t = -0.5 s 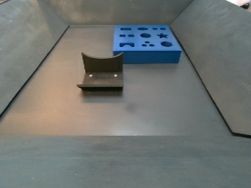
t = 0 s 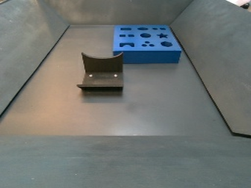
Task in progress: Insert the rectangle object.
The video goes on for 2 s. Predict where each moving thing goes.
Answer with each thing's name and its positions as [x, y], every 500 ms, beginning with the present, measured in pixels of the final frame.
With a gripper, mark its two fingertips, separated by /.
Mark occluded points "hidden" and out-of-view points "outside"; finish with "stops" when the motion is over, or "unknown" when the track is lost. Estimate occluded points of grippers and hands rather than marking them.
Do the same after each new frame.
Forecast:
light blue rectangular block: hidden hidden [131, 1] [126, 7] [125, 15]
robot gripper: outside outside outside [118, 5]/[131, 4] [119, 13]/[132, 12]

